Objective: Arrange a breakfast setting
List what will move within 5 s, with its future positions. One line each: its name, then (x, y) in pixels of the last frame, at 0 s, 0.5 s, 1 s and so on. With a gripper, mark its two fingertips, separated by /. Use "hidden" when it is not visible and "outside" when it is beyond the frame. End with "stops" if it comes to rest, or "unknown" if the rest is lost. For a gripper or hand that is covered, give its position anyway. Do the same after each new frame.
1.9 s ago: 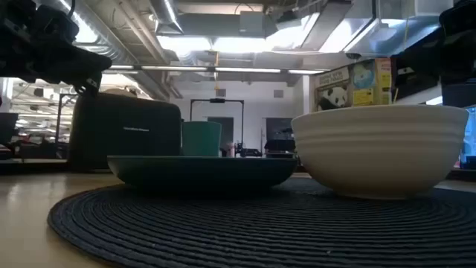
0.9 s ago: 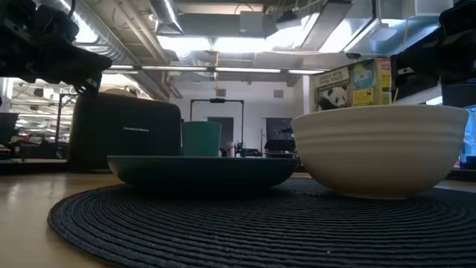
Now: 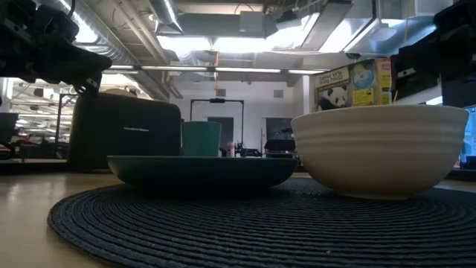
panda cereal box: (353, 118) (353, 118) (353, 118) (353, 118) (353, 118) (353, 118) (353, 118) (353, 119) (352, 110) (334, 60) (299, 2)
robot's left gripper: (111, 64)/(111, 64) (113, 61)/(113, 61) (122, 22)/(122, 22) outside outside outside outside (198, 8)/outside (200, 10)/outside (215, 13)/outside outside
robot's right gripper: (406, 46)/(406, 46) (376, 48)/(376, 48) (376, 6)/(372, 17) outside outside (350, 36)/(368, 46) (342, 62)/(359, 72) (345, 82)/(357, 87) (354, 103)/(356, 103) (341, 26)/(341, 26) outside

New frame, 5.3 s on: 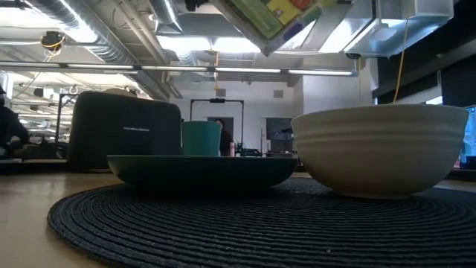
panda cereal box: (280, 0) (272, 0) (252, 0) (223, 0) (251, 0) (265, 19) (267, 28) (264, 31) (263, 30) stops
robot's left gripper: outside outside outside outside outside (214, 5)/(194, 2) (217, 5)/(198, 7) (218, 3)/(198, 9) outside/(196, 3) outside/(197, 3) outside/(197, 1)
robot's right gripper: outside outside outside outside outside outside/(347, 1) stops

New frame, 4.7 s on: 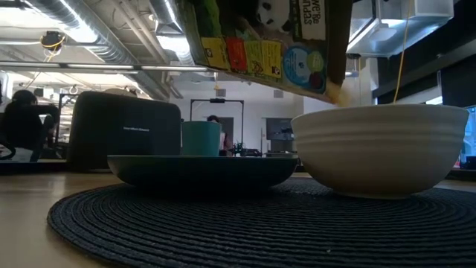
panda cereal box: (263, 28) (263, 27) (263, 26) (262, 22) (256, 29) (252, 29) (249, 19) (247, 8) (240, 4) (231, 1) hidden
robot's left gripper: outside/(196, 3) outside/(196, 2) outside/(193, 2) outside (204, 3)/outside (198, 22)/(182, 11) (203, 8)/outside outside outside outside outside
robot's right gripper: outside/(346, 1) outside/(346, 1) outside/(346, 1) outside/(346, 1) outside/(346, 0) outside outside outside outside outside outside

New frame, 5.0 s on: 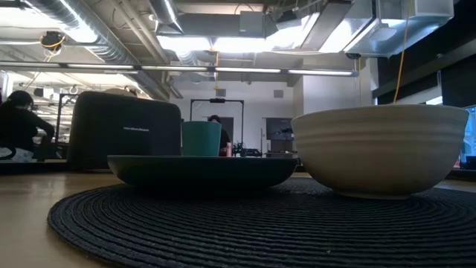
panda cereal box: hidden hidden hidden hidden hidden (287, 1) (306, 19) (313, 58) (337, 88) (354, 103) (372, 118)
robot's left gripper: outside outside outside outside outside outside (258, 41)/(270, 25) (231, 24)/(244, 11) (219, 30)/(230, 18) (213, 18)/(224, 5) (209, 9)/outside
robot's right gripper: outside outside outside outside outside outside outside (323, 42)/(323, 42) (340, 70)/(340, 70) (363, 94)/(363, 94) (357, 89)/(368, 94)

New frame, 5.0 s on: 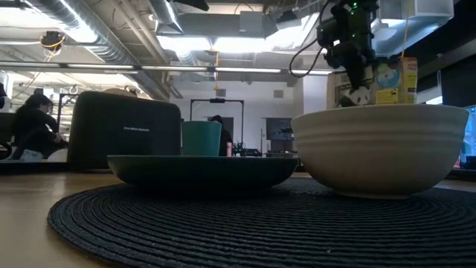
bagel half: (119, 107) (119, 107) (119, 107) (119, 107) (119, 107) (119, 107) (120, 99) (134, 53) (166, 2) hidden hidden
robot's left gripper: (209, 9)/outside (206, 8)/outside (207, 50)/(220, 33) (156, 57)/(164, 56) (128, 84)/(132, 83) (115, 97)/(119, 96) (115, 96)/(115, 96) (128, 42)/(128, 42) outside outside outside
robot's right gripper: (357, 89)/(368, 94) (328, 39)/(341, 49) outside outside outside outside outside outside outside outside outside

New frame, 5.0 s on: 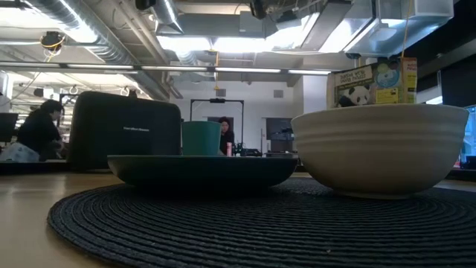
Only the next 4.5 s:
bagel half: hidden hidden (189, 0) (189, 4) (204, 14) (208, 81) (190, 141) hidden hidden hidden
robot's left gripper: outside outside (166, 15)/outside (178, 31)/outside (187, 33)/(186, 22) (186, 75)/(186, 73) (167, 156)/(168, 155) (140, 157)/(142, 153) (122, 94)/(129, 72) outside
robot's right gripper: outside outside outside outside (216, 1)/(217, 2) (236, 24)/(244, 47) (240, 29)/(252, 56) (242, 31)/(253, 57) outside/(261, 19) outside/(275, 3)

